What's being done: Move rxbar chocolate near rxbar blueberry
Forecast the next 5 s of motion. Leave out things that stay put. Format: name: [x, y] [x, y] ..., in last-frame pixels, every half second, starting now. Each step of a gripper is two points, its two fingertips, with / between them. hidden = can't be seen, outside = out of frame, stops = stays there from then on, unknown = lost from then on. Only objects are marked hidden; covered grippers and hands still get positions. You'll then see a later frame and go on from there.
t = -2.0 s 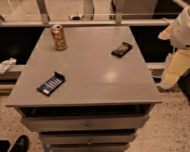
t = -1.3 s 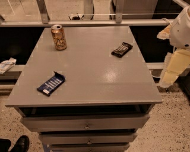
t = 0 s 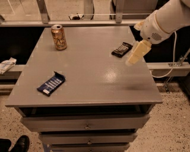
black chocolate rxbar: [122, 50] [122, 50] [122, 50] [122, 50] [122, 50] [123, 49] [124, 46] [119, 51] [113, 62] stops
robot gripper: [128, 64]/[135, 27] [117, 60]/[129, 28] [113, 60]/[125, 33] [111, 60]/[122, 39] [113, 56]/[119, 45] [115, 52]/[117, 47] [116, 47]/[118, 45] [110, 51]/[111, 48] [98, 61]/[98, 58] [85, 69]/[84, 65] [80, 71]/[80, 68]

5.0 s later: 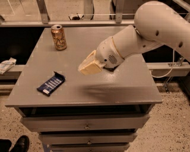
black chocolate rxbar: [113, 62] [113, 62] [113, 62] [113, 62] [113, 62] [113, 62] [113, 62] [112, 62] [110, 61] [103, 63] [99, 64]
robot gripper: [80, 71]/[80, 68] [84, 75]/[86, 60] [89, 79]/[93, 52] [93, 81]/[100, 47] [98, 77]/[108, 47] [102, 74]/[115, 46] [103, 71]/[116, 50] [105, 66]/[109, 58] [104, 64]/[106, 59] [96, 62]/[97, 59] [79, 63]/[80, 60]

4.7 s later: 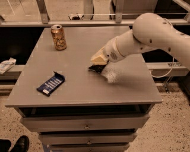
black chocolate rxbar: [99, 64] [99, 65] [99, 65] [99, 65] [99, 65] [99, 65] [99, 64] [99, 63] [99, 63] [98, 63] [94, 63]
robot gripper: [92, 61]/[92, 58] [73, 64]/[73, 61] [67, 66]/[67, 61] [70, 69]/[74, 56] [83, 75]/[94, 42] [92, 73]/[105, 42] [94, 73]/[107, 46] [95, 72]/[104, 52] [95, 71]/[101, 55] [95, 71]/[100, 56] [91, 71]/[96, 56]

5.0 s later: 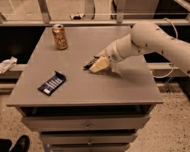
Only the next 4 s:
black chocolate rxbar: [94, 63] [87, 64] [72, 59] [69, 60] [69, 62] [72, 62] [75, 64] [76, 66] [76, 66]
robot gripper: [91, 71]/[96, 56] [84, 71]/[88, 57] [69, 66]/[72, 52] [67, 67]/[70, 52] [68, 69]/[70, 54] [72, 69]/[73, 54] [74, 71]/[76, 51] [77, 72]/[81, 45] [85, 67]/[90, 37]

